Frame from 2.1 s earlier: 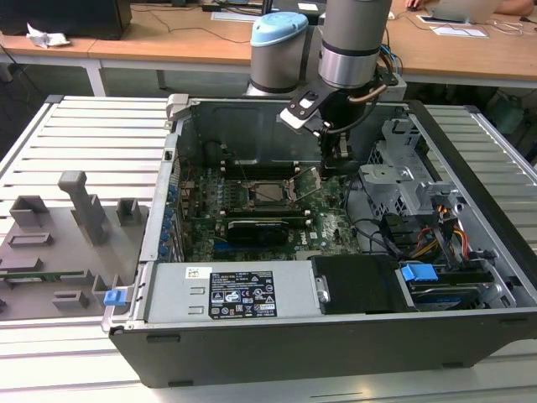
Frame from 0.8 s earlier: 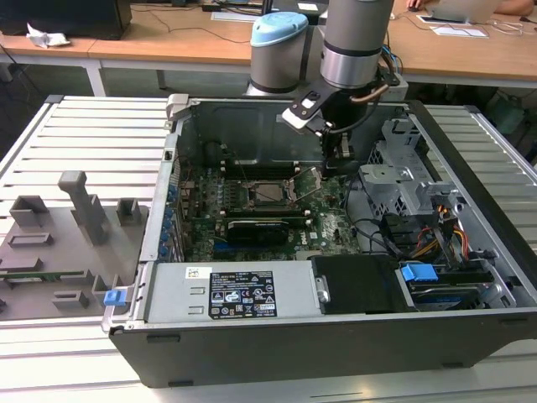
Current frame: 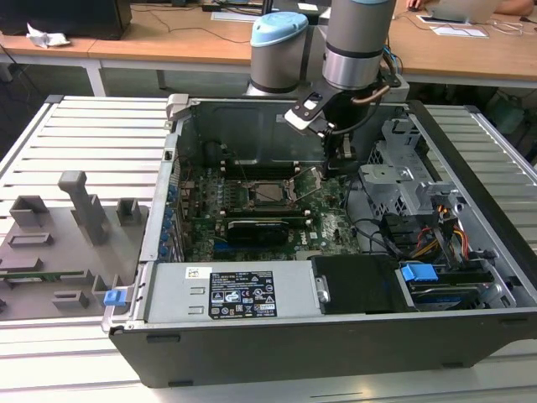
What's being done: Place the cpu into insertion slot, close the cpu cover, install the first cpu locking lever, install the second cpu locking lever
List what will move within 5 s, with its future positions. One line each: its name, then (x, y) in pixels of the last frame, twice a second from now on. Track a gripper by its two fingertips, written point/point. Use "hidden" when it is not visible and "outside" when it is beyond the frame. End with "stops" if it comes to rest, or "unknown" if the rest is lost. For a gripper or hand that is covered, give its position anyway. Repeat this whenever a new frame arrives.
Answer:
metal CPU socket cover: (305, 185) (304, 184) (303, 183) (302, 182) (301, 181) (300, 181) (299, 181) (297, 181) (295, 180) stops
gripper: (332, 177)/(332, 177) (329, 180)/(329, 180) (325, 180)/(324, 180) (323, 180)/(323, 180) (321, 180)/(321, 180) (320, 180)/(320, 180) (318, 180)/(318, 180) (314, 180)/(314, 180) (312, 180)/(312, 180) (310, 180)/(310, 180) (307, 180)/(307, 180)

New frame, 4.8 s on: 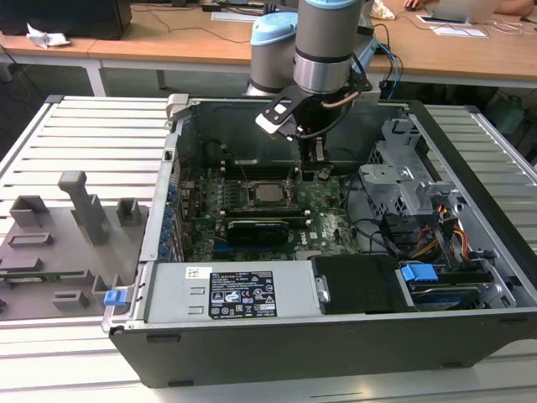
metal CPU socket cover: (292, 180) (290, 180) (287, 180) (281, 183) (273, 190) (270, 193) stops
gripper: (308, 180)/(308, 180) (306, 180)/(306, 180) (303, 180)/(303, 180) (298, 180)/(298, 180) (293, 181)/(293, 180) (290, 181)/(290, 181) (288, 181)/(288, 181) (285, 181)/(285, 181) (282, 181)/(282, 181) (279, 181)/(279, 181) (276, 181)/(276, 181)

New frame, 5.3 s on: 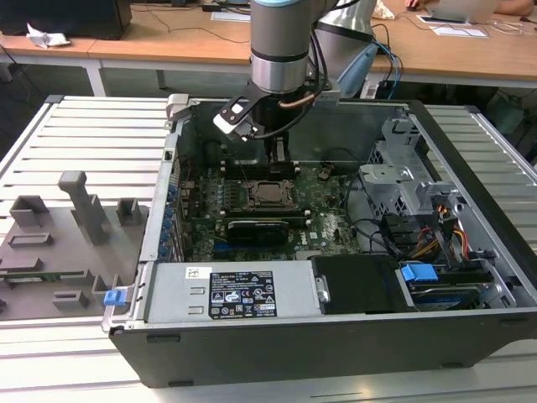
gripper: (275, 181)/(275, 181) (274, 181)/(274, 181) (274, 178)/(274, 178) (275, 169)/(275, 169) stops

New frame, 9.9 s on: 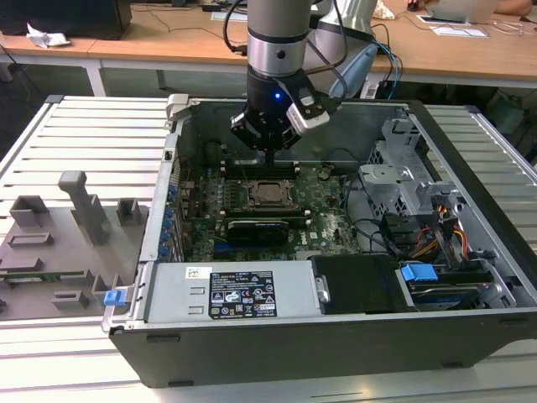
gripper: (269, 167)/(269, 167) (269, 166)/(268, 167) (267, 166)/(266, 167) (259, 167)/(258, 167) (258, 168)/(258, 168) (256, 168)/(256, 168) (253, 169)/(253, 169) (248, 169)/(248, 169) (243, 169)/(243, 169) (240, 169)/(239, 169) (236, 170)/(235, 170)

